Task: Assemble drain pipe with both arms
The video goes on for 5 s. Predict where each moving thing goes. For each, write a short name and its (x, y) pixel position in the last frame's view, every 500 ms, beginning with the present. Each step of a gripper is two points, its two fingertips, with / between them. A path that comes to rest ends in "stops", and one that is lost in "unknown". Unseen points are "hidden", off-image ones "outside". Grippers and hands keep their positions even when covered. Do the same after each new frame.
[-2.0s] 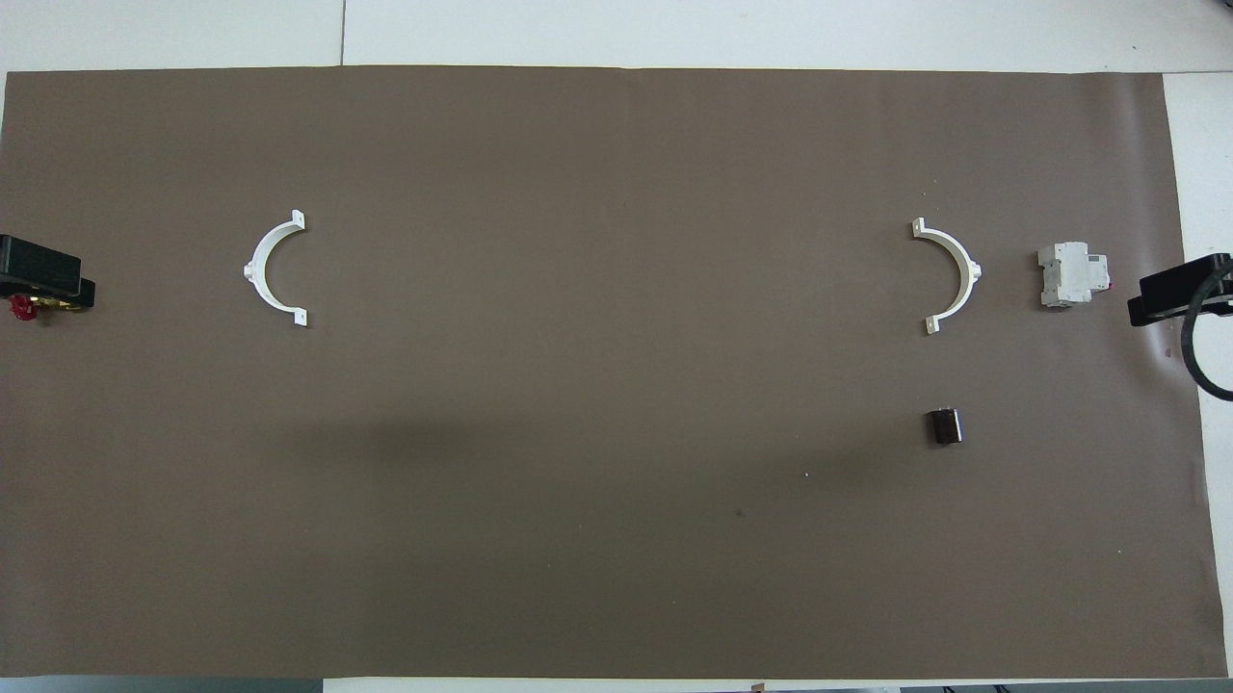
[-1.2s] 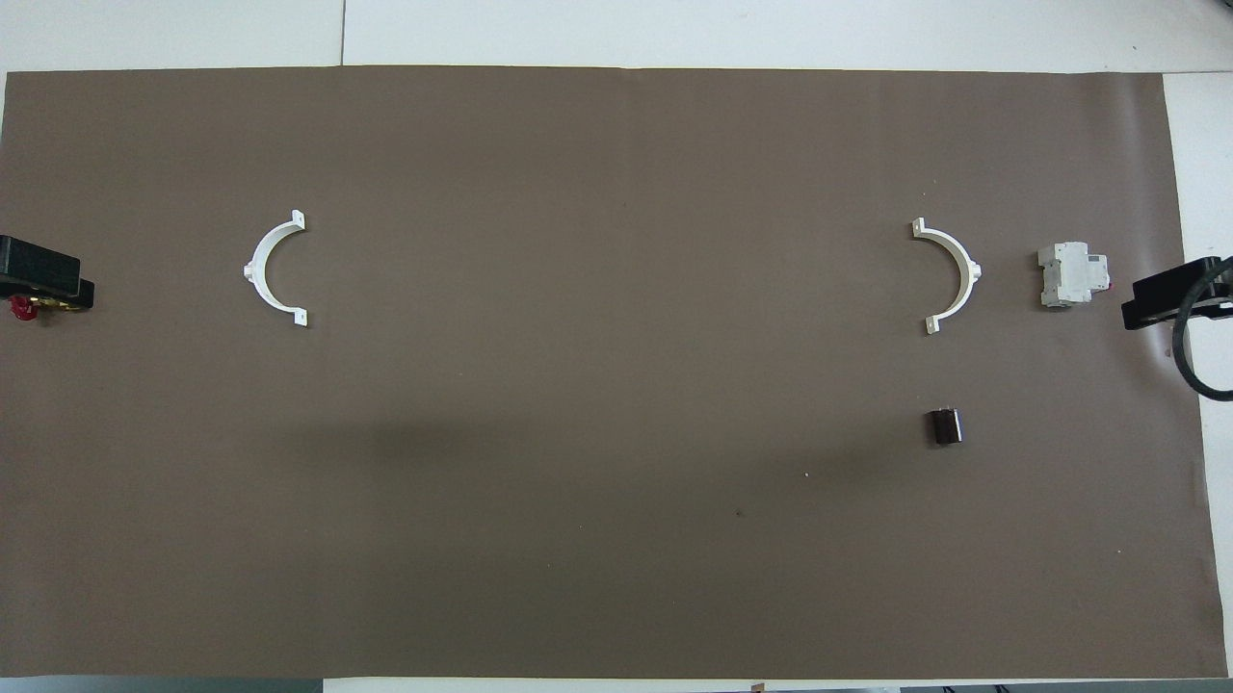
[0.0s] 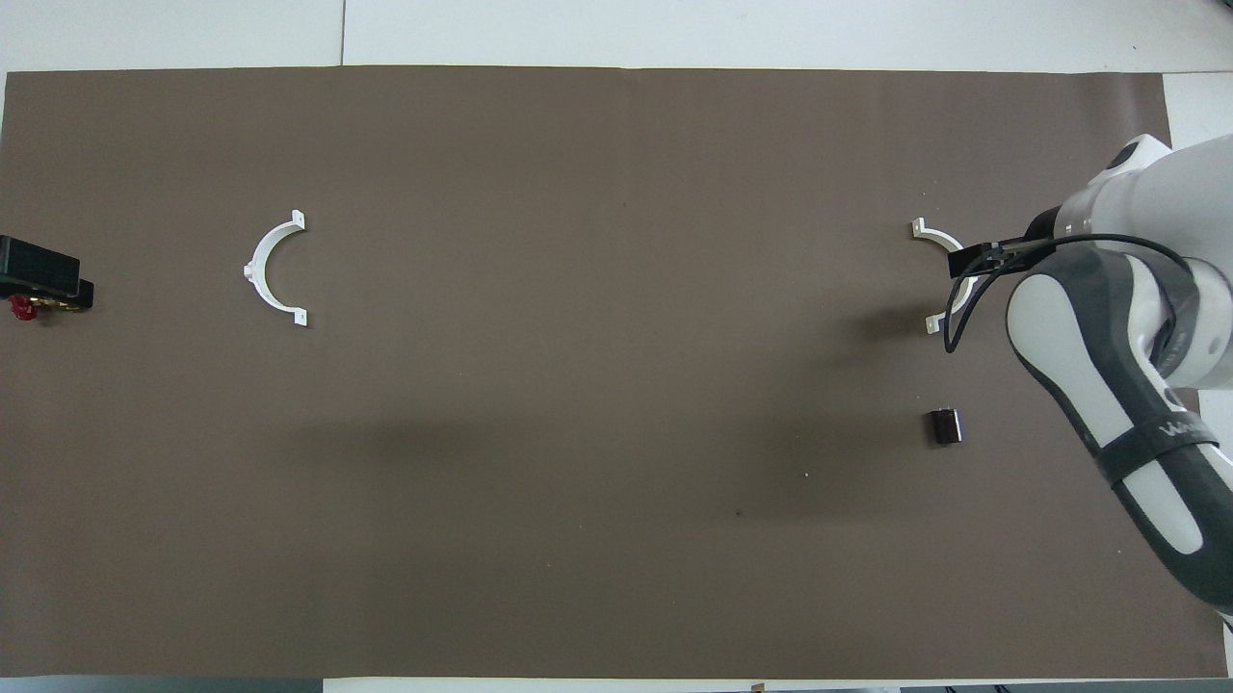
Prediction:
white half-ring pipe clamp: (275, 268) (275, 268) (275, 268) (275, 268) (275, 268) (275, 268) (275, 268) (275, 266) (297, 253) (402, 242) (534, 272)
white half-ring pipe clamp: (946, 275) (946, 275) (946, 275) (934, 274) (883, 254) (693, 282) (671, 309) (665, 317) stops
robot's left gripper: (77, 294)/outside (77, 294)/outside (101, 289)/outside (165, 280)/(72, 283) (236, 270)/(158, 273) (259, 263)/(188, 265) (277, 261)/(213, 263) (259, 263)/(235, 264) (256, 250)/(240, 250) (375, 239)/(359, 240) (517, 275)/(502, 277)
robot's right gripper: (1030, 259)/(957, 268) (1002, 273)/(941, 286) (985, 269)/(941, 279) (969, 268)/(955, 271) (913, 243)/(899, 245) (710, 285)/(695, 286) (697, 307)/(683, 308) (695, 312)/(681, 313) (705, 302)/(659, 307) (849, 271)/(770, 267) (1063, 300)/(958, 284)

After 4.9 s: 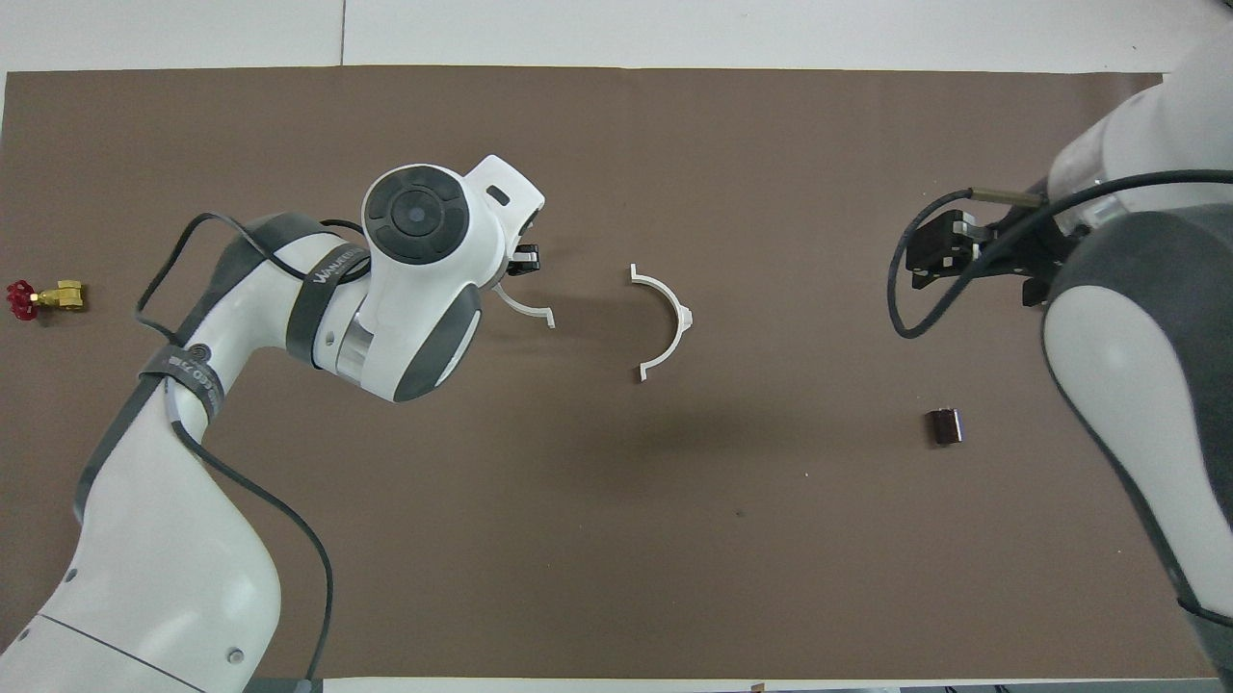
white half-ring pipe clamp: (520, 268) (581, 290) (598, 305) (606, 315) stops
robot's left gripper: (494, 268)/(479, 269) (558, 285)/(543, 285) (577, 302)/(562, 302) (585, 310)/(571, 309) (592, 318)/(578, 317) (595, 320)/(580, 319) (593, 315)/(579, 314) (593, 315)/(579, 314) (614, 314)/(559, 311) (556, 261)/(482, 266) (390, 234)/(309, 249)
robot's right gripper: (1024, 293)/(922, 277) (1121, 330)/(1012, 317) (1174, 348)/(1062, 336) (1176, 354)/(1065, 344) (1178, 349)/(1069, 338) (1208, 343)/(1098, 330) stops

